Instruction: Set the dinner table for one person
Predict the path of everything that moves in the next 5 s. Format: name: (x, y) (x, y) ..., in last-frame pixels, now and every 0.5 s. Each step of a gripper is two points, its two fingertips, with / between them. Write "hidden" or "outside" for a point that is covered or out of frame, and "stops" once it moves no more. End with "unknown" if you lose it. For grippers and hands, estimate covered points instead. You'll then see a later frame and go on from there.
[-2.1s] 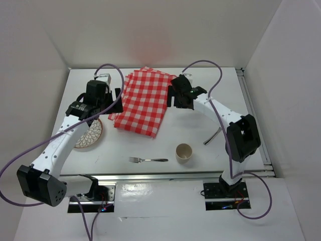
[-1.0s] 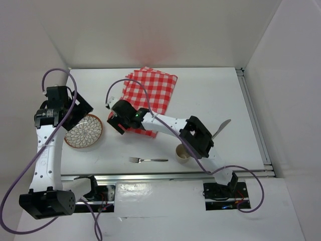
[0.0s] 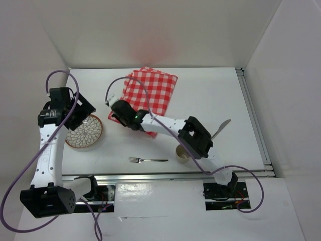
red checkered cloth: (145, 101) (162, 97) (171, 107) (171, 107) (171, 107) (171, 102) (168, 80) (163, 96) (157, 98) (163, 75) (161, 105)
robot's left gripper: (82, 122)/(94, 110) (98, 117)/(109, 108) (121, 123)/(135, 118) (128, 141)/(142, 136) (143, 137)/(143, 137) (139, 131)/(139, 131) (121, 72)/(121, 72) (112, 119)/(112, 119) (112, 96)/(112, 96) (95, 70)/(95, 70) (110, 127)/(110, 127)
robot's right gripper: (124, 116)/(124, 116) (197, 90)/(201, 93) (203, 108)/(215, 118) (213, 114)/(224, 126) (207, 123)/(214, 133) (207, 120)/(212, 126) (210, 75)/(210, 75) (201, 119)/(201, 119) (196, 109)/(196, 109) (203, 76)/(203, 76) (195, 132)/(195, 132)

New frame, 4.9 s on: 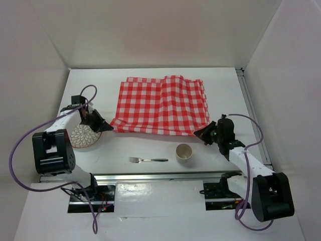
red checkered cloth: (162, 106) (158, 100) (157, 100) (156, 105) (156, 105) (156, 103) (156, 99) stops
robot's left gripper: (111, 128)/(111, 128) (108, 113)/(108, 113) (106, 115)/(106, 115) (90, 108)/(102, 98) (107, 96)/(107, 96) (124, 118)/(124, 118) (125, 111)/(125, 111) (108, 97)/(115, 94) (77, 129)/(83, 122) (67, 152)/(74, 136) (74, 152)/(78, 140)
robot's right gripper: (196, 132)/(196, 132) (192, 121)/(192, 121) (191, 123)/(191, 123) (196, 120)/(206, 130) (197, 96)/(209, 102) (198, 112)/(204, 115) (199, 107)/(199, 107) (199, 99)/(209, 103) (158, 114)/(166, 114) (137, 123)/(147, 123) (142, 122)/(152, 121)

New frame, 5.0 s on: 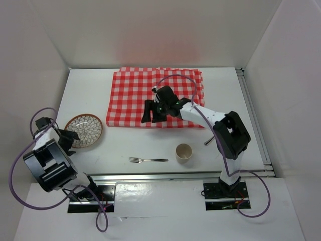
floral patterned plate: (83, 131) (83, 126) (82, 110) (139, 88) (157, 88) (158, 96) stops
robot's left gripper: (74, 152)/(78, 140) (77, 135)/(77, 135) (74, 122)/(74, 122) (124, 92)/(124, 92) (145, 92)/(145, 92) (144, 101)/(147, 98) (137, 100)/(149, 93) (124, 77)/(137, 71) (122, 91)/(136, 85) (122, 91)/(136, 86) (123, 96)/(137, 91)
robot's right gripper: (142, 122)/(152, 121) (143, 123)/(153, 123) (147, 117)/(158, 117) (182, 103)/(193, 106) (196, 108)/(207, 112) (199, 112)/(210, 117) (188, 125)/(201, 128) (180, 149)/(191, 150) (180, 144)/(190, 146) (184, 141)/(197, 144) (186, 151)/(191, 152)

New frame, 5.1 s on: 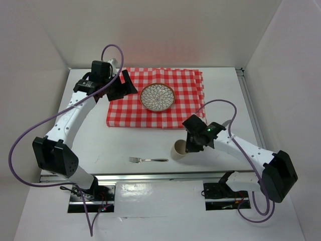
beige cup: (180, 150) (185, 87) (190, 79) (194, 77) (192, 78) stops
robot's left gripper: (123, 97)/(137, 91) (120, 96)/(134, 91) (119, 108)/(133, 103) (120, 110)/(134, 105) (120, 111)/(134, 106) (120, 112)/(134, 107) (119, 112)/(133, 107) (120, 112)/(134, 107) (121, 113)/(135, 108) stops
robot's right gripper: (188, 150)/(188, 150) (191, 87)/(191, 87) (197, 77)/(198, 77) (199, 79)/(199, 79) (193, 77)/(200, 79) (189, 69)/(199, 72) (203, 60)/(218, 67) (215, 133)/(225, 141) (210, 136)/(217, 141) (213, 133)/(216, 135) (219, 130)/(220, 131)

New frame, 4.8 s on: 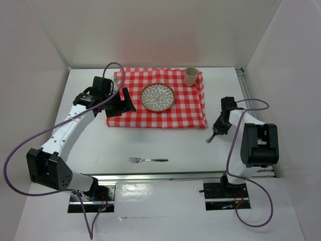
metal table knife: (218, 130) (220, 130) (220, 130) (221, 130) (221, 129) (219, 119) (202, 110) (193, 108) (191, 108) (190, 107) (189, 106)
robot's left gripper: (121, 114)/(135, 110) (121, 114)/(135, 110) (121, 114)/(135, 109) (121, 114)/(135, 109) (121, 114)/(135, 109) (133, 125)/(147, 122) (132, 121)/(146, 118) (129, 121)/(143, 118) (128, 121)/(142, 117) (127, 121)/(141, 117) (126, 124)/(141, 120)
robot's right gripper: (216, 132)/(217, 133) (212, 118)/(212, 118) (217, 130)/(224, 135) (215, 131)/(221, 135) (219, 131)/(220, 132) (221, 125)/(223, 126) (200, 108)/(202, 109) (192, 111)/(194, 111) (190, 111)/(192, 111) (189, 111)/(191, 111) (183, 109)/(193, 108)

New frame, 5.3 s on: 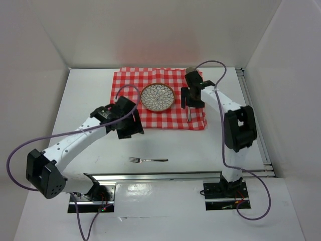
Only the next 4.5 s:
metal fork: (148, 160) (148, 160) (148, 160) (148, 160) (148, 158) (140, 135) (126, 99) (128, 101) (128, 103) (128, 104)
robot's left gripper: (130, 137)/(143, 132) (138, 163)/(148, 153) (147, 163)/(154, 153) (148, 164)/(153, 156) (151, 161)/(152, 159) (143, 125)/(144, 124) (124, 97)/(125, 97) (126, 101)/(127, 101) (127, 106)/(128, 106) (122, 106)/(131, 106)
robot's right gripper: (184, 108)/(196, 108) (186, 117)/(198, 117) (188, 117)/(200, 118) (189, 121)/(201, 121) (189, 121)/(201, 122) (189, 121)/(201, 121) (190, 117)/(202, 118) (194, 117)/(206, 118) (194, 117)/(207, 118) (193, 118)/(208, 120)

